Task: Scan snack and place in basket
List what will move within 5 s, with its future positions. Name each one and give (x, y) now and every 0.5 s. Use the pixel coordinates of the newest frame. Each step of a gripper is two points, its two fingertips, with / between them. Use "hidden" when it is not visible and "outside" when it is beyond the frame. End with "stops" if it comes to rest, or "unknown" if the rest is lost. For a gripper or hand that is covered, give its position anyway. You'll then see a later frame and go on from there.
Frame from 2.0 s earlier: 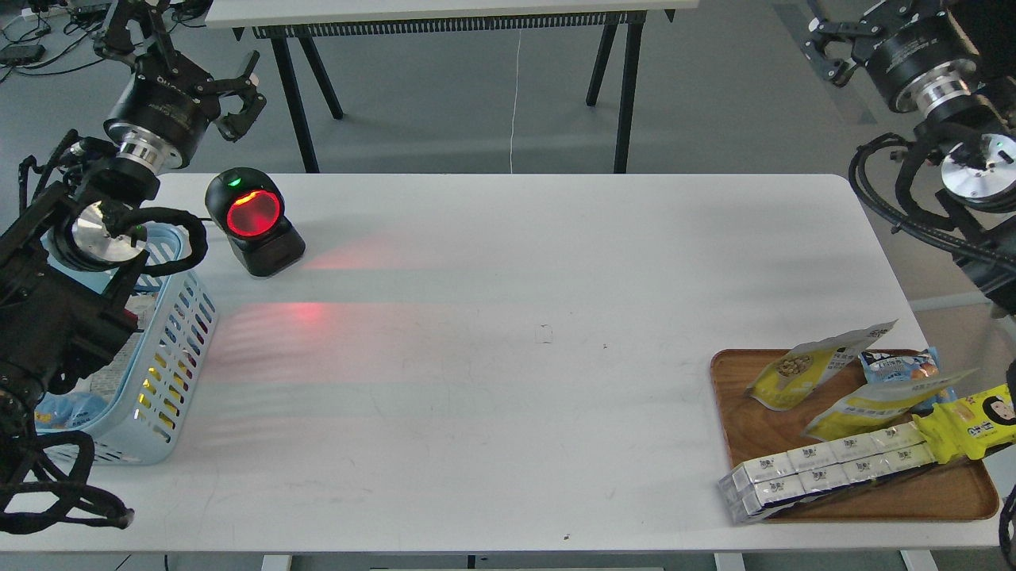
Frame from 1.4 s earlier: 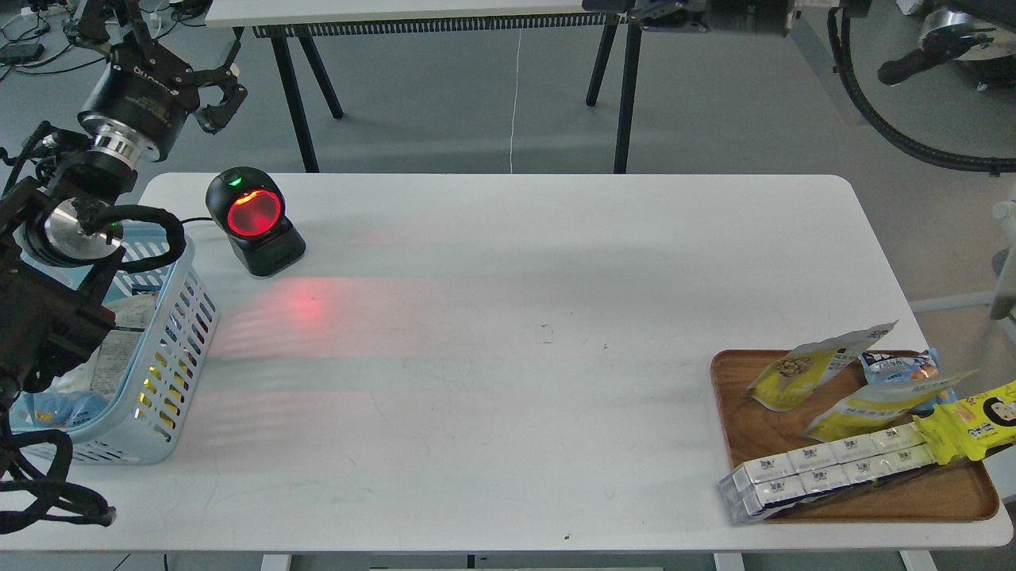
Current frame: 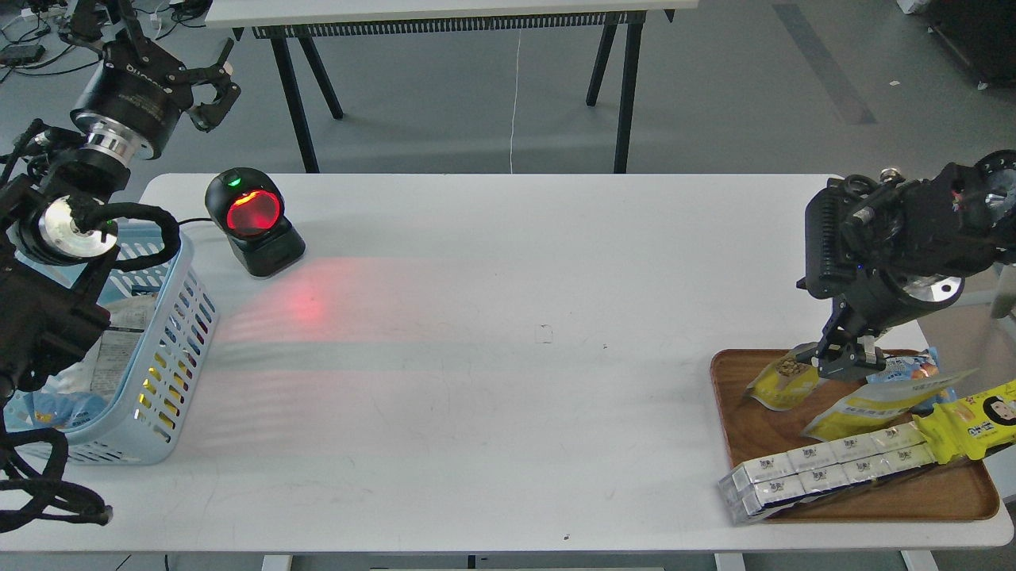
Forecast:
yellow and white snack pouch: (811, 366) (809, 366) (798, 368) (785, 328) (652, 275) (526, 290) (475, 330) (487, 328) (500, 326) stops
robot's left gripper: outside/(235, 46) outside/(230, 47) outside/(208, 36) outside/(204, 30) outside/(206, 26) outside/(206, 31) outside/(209, 31) outside/(208, 30) outside/(212, 15) outside outside
robot's right gripper: (804, 349)/(803, 290) (813, 354)/(812, 317) (821, 340)/(821, 339) (817, 313)/(817, 313) (683, 248)/(683, 248) (545, 264)/(545, 264) (494, 302)/(494, 302) (492, 314)/(491, 301) (479, 304)/(477, 231) (543, 142)/(584, 105) outside

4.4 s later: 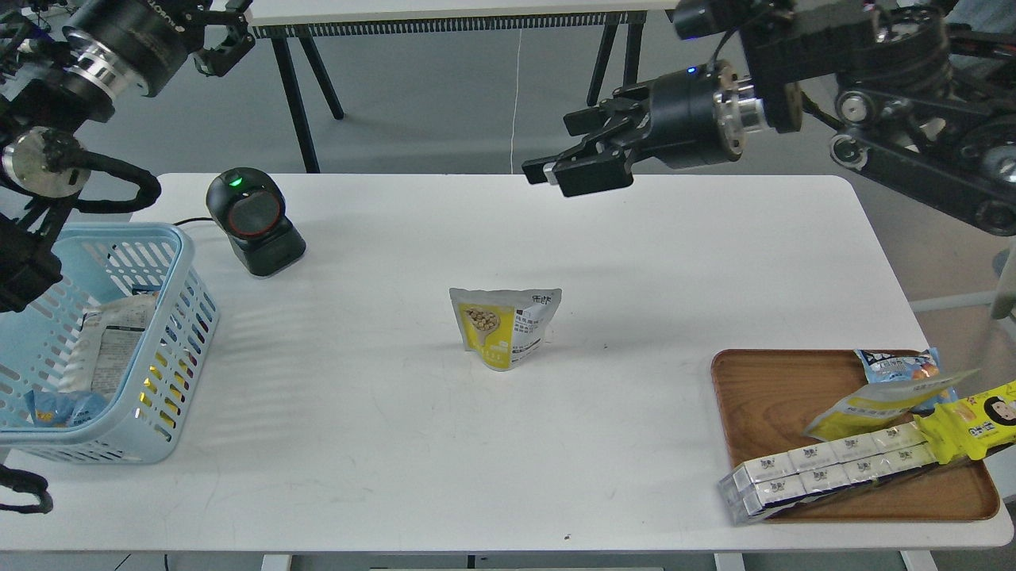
yellow and white snack pouch: (505, 325) (505, 325) (505, 325) (505, 325) (505, 325) (505, 325) (502, 329) (481, 329) (405, 293) (346, 260) (336, 253)
robot's left gripper: outside outside (608, 83)/(554, 43) (567, 301)/(548, 235) (530, 312)/(518, 272) (521, 305)/(517, 293) (521, 300)/(521, 300) (506, 297)/(506, 297) (422, 259)/(422, 259) (353, 221)/(353, 221) (344, 212)/(344, 212)
robot's right gripper: (528, 169)/(567, 122) outside/(736, 12) outside/(860, 5) (908, 75)/(832, 119) (854, 83)/(783, 126) (854, 81)/(783, 123) (858, 78)/(786, 121) (868, 72)/(795, 115) (868, 64)/(795, 107) (858, 65)/(786, 109) (858, 65)/(785, 109)

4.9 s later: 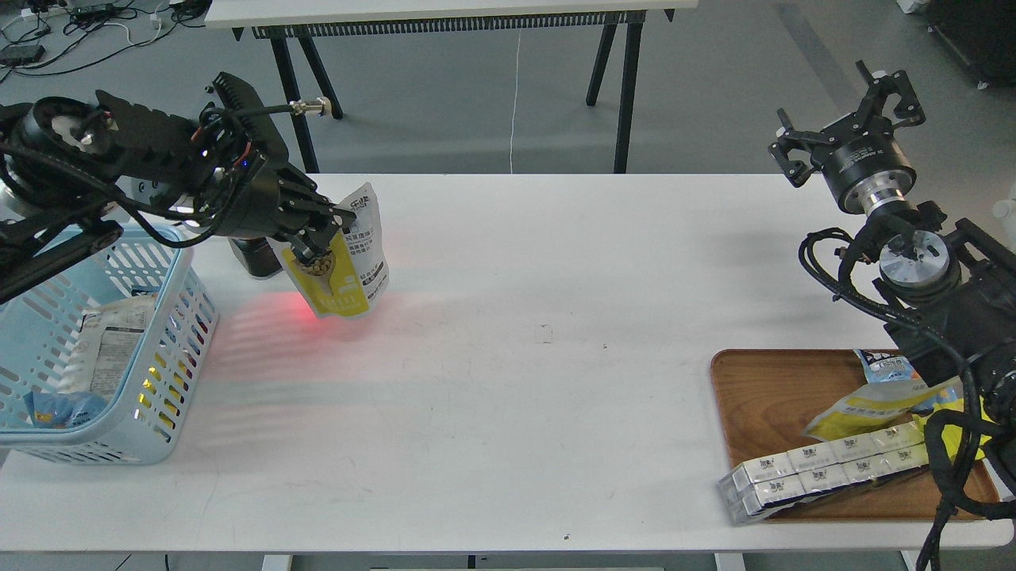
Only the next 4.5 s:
yellow and white snack pouch: (336, 254) (333, 252) (334, 251) (301, 238) (158, 203) (49, 238) (107, 296) (134, 307) stops
robot's left gripper: (344, 212)/(344, 212) (347, 215)/(347, 215) (349, 216)/(349, 216) (323, 208)/(323, 208) (122, 138)/(122, 138) (20, 199)/(20, 199) (63, 266)/(25, 222) (172, 102)/(108, 71) outside outside
robot's right gripper: (858, 65)/(785, 109) (858, 64)/(785, 108) (857, 65)/(784, 109) (858, 65)/(785, 108) (850, 69)/(778, 112) (834, 71)/(763, 113) (834, 68)/(764, 111) (844, 49)/(771, 94) (885, 14)/(805, 62) (886, 12)/(806, 60)

